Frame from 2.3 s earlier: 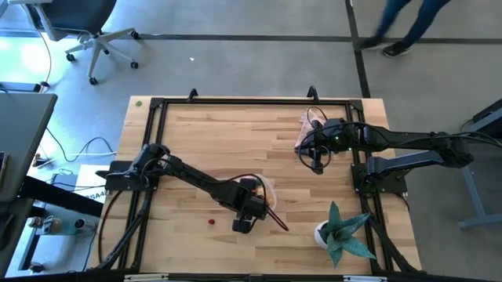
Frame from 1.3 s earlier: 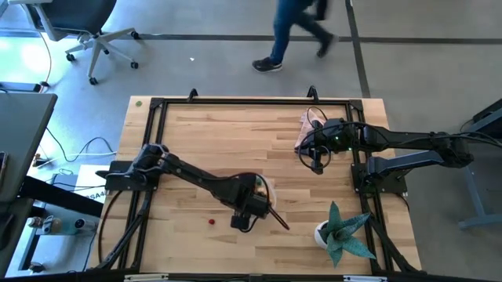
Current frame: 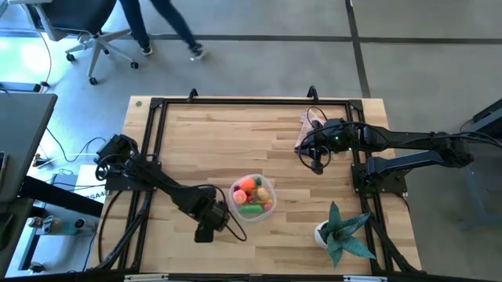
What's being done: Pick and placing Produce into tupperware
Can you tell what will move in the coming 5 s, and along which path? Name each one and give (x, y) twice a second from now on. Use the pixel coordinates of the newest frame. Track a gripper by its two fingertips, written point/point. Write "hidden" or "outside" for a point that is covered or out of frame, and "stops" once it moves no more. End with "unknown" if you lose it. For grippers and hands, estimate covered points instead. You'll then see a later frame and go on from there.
robot's left gripper: (212, 215)/(211, 226) (212, 216)/(211, 227) (212, 219)/(211, 230) (212, 216)/(211, 227) (212, 216)/(211, 227) (212, 218)/(211, 225) (212, 221)/(212, 223) (213, 222)/(212, 226) (214, 220)/(214, 224) (232, 204)/(232, 208) (250, 188)/(249, 191)

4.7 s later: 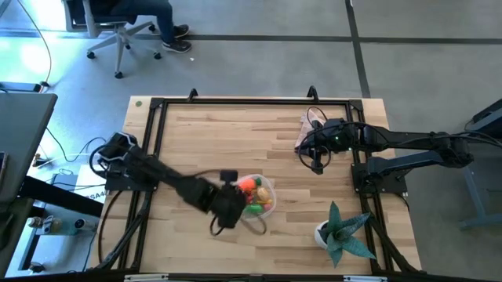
robot's left gripper: (242, 195)/(241, 199) (253, 190)/(253, 194) (253, 191)/(253, 195) (252, 192)/(252, 196) (252, 192)/(252, 196) (253, 188)/(252, 197) (256, 181)/(256, 190) (253, 179)/(253, 188) (235, 167)/(235, 168) (203, 159)/(203, 159) (182, 159)/(182, 159)

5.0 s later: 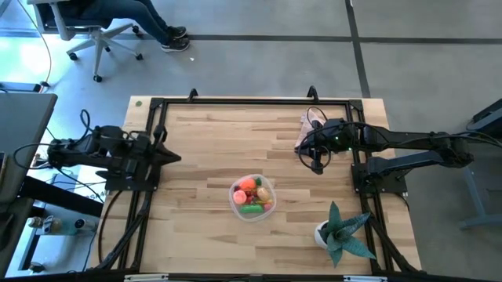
robot's left gripper: (182, 159)/(182, 159) (188, 155)/(188, 155) (178, 152)/(178, 152) (191, 163)/(191, 164) (195, 167)/(195, 167) stops
robot's right gripper: (295, 152)/(295, 150) (295, 152)/(295, 150) (295, 152)/(295, 150) (295, 152)/(295, 150) (295, 152)/(295, 150) (295, 152)/(295, 150) (295, 152)/(295, 150) (293, 152)/(293, 150) (288, 142)/(288, 141) (343, 131)/(342, 129) (336, 143)/(336, 141)

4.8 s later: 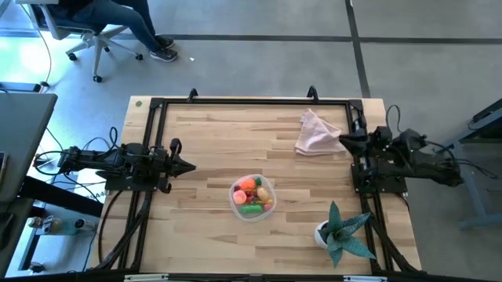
robot's left gripper: (196, 168)/(196, 168) (196, 168)/(196, 168) (196, 168)/(196, 168) (196, 168)/(196, 168) (196, 168)/(196, 168) (196, 168)/(196, 168) (196, 168)/(196, 168) (194, 173)/(194, 174) (188, 187)/(188, 188) stops
robot's right gripper: (339, 138)/(339, 137) (328, 151)/(328, 150) (319, 159)/(319, 158) (315, 161)/(315, 161) stops

